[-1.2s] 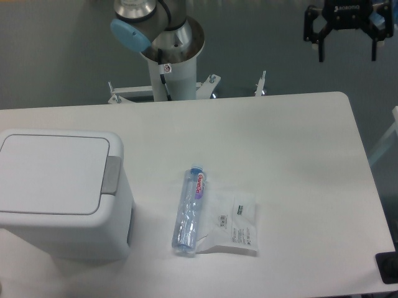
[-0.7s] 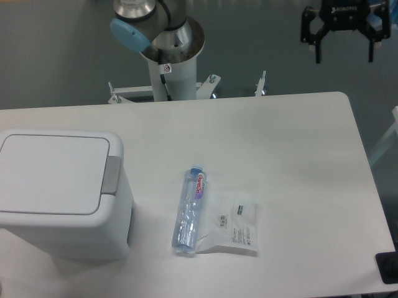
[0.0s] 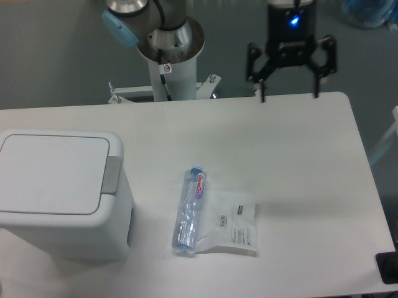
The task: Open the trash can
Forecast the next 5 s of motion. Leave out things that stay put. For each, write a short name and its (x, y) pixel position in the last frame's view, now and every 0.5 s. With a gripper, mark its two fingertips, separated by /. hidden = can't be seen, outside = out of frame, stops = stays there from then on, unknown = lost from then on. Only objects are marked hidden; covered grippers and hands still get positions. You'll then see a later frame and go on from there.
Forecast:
white trash can lid: (52, 174) (52, 174) (52, 174) (52, 174) (52, 174) (52, 174) (52, 174) (45, 169) (34, 161) (4, 153) (4, 155)
gripper: (318, 94)/(269, 98) (256, 120)/(209, 123) (205, 151)/(157, 153) (181, 165)/(134, 167) (173, 170)/(126, 171) (169, 175)/(122, 176) (169, 177)/(122, 177) (169, 177)/(122, 178) (168, 178)/(121, 179) (167, 179)/(121, 180) (184, 173)/(135, 175)

